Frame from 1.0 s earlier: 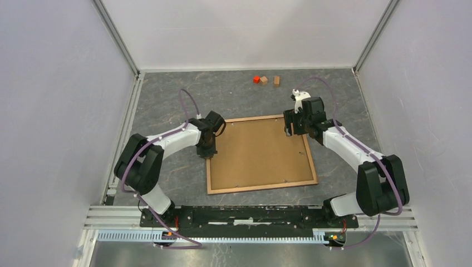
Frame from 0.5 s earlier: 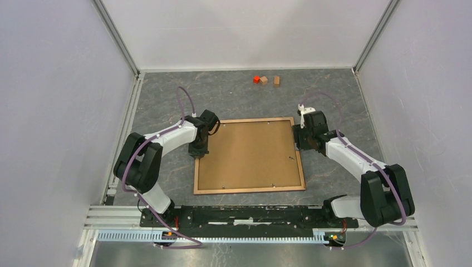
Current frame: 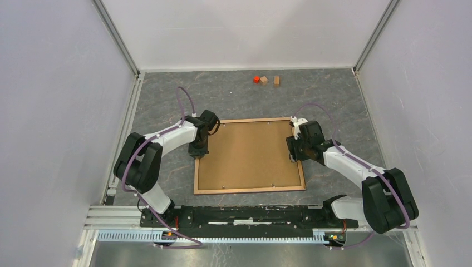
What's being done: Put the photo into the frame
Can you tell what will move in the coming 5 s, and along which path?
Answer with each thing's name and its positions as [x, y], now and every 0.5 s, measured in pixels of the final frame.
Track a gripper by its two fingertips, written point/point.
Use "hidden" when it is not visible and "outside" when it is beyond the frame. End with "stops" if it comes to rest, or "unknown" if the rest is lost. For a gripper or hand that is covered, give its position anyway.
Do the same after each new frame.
robot's left gripper: [197, 158]/[198, 158] [197, 158]/[198, 158] [197, 158]/[198, 158] [197, 158]/[198, 158] [197, 158]/[198, 158] [198, 158]/[198, 158] [198, 159]/[198, 159] [195, 148]/[207, 148] [175, 93]/[199, 93] [216, 146]/[233, 153] [251, 184]/[264, 204]
robot's right gripper: [290, 157]/[301, 154] [291, 157]/[299, 154] [293, 156]/[299, 154] [295, 155]/[299, 156] [294, 156]/[302, 156] [291, 158]/[301, 159] [296, 158]/[299, 158] [289, 145]/[310, 145] [303, 98]/[330, 92] [290, 151]/[311, 145] [296, 171]/[307, 170]

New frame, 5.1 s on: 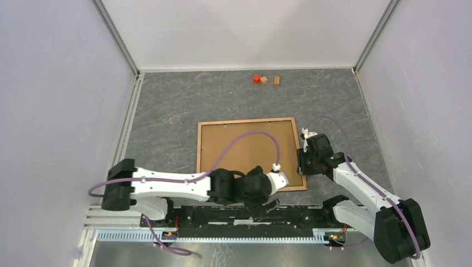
picture frame with photo: [249, 155] [249, 154] [246, 151] [242, 149] [233, 141] [207, 135] [182, 128] [176, 131] [176, 135] [180, 141] [180, 141]
robot's left gripper: [254, 187]/[265, 209] [270, 184]/[276, 206] [268, 173]/[270, 186] [265, 164]/[265, 168] [259, 124]/[262, 128] [167, 70]/[172, 68] [142, 108]/[144, 104] [134, 123]/[141, 114] [127, 126]/[136, 114] [129, 118]/[141, 104] [140, 74]/[162, 78]
robot's right gripper: [297, 171]/[304, 170] [302, 171]/[302, 171] [301, 167]/[301, 167] [296, 150]/[304, 150] [353, 91]/[386, 90] [322, 100]/[350, 98] [312, 106]/[337, 103] [309, 106]/[334, 103] [309, 108]/[333, 104] [307, 109]/[332, 104] [321, 102]/[349, 94]

